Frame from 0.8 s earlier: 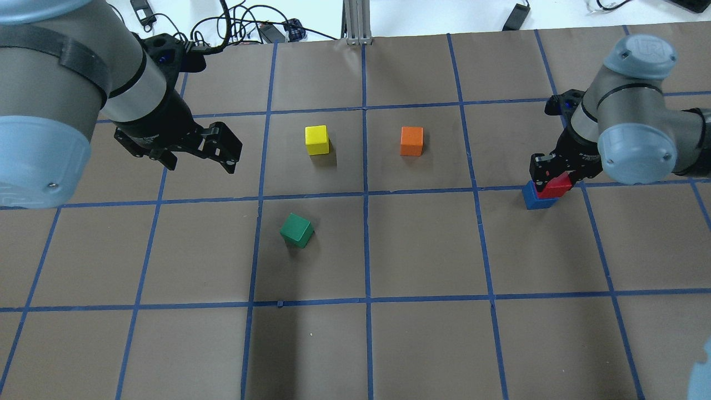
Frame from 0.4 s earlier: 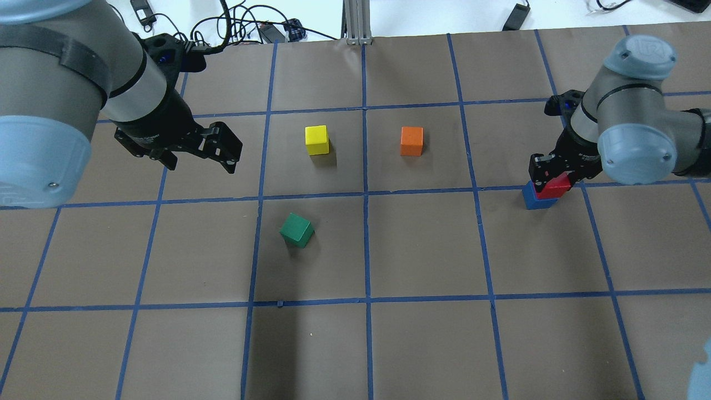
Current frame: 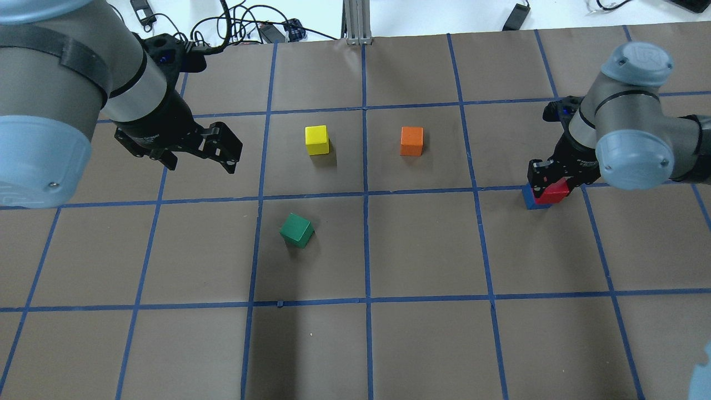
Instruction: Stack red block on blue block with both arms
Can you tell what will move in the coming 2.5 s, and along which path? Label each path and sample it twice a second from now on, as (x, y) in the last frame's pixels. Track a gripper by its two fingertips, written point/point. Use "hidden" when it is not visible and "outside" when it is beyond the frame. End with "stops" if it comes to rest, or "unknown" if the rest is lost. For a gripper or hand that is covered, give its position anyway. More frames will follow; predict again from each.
robot's left gripper: (177, 165)/(231, 168) (177, 165)/(231, 168) (177, 165)/(231, 168) (177, 165)/(231, 167) (177, 165)/(231, 167) (167, 152)/(222, 155)
robot's right gripper: (538, 193)/(563, 192) (534, 189)/(575, 187) (539, 174)/(585, 174) (530, 144)/(583, 146) (497, 141)/(553, 140) (502, 141)/(560, 141)

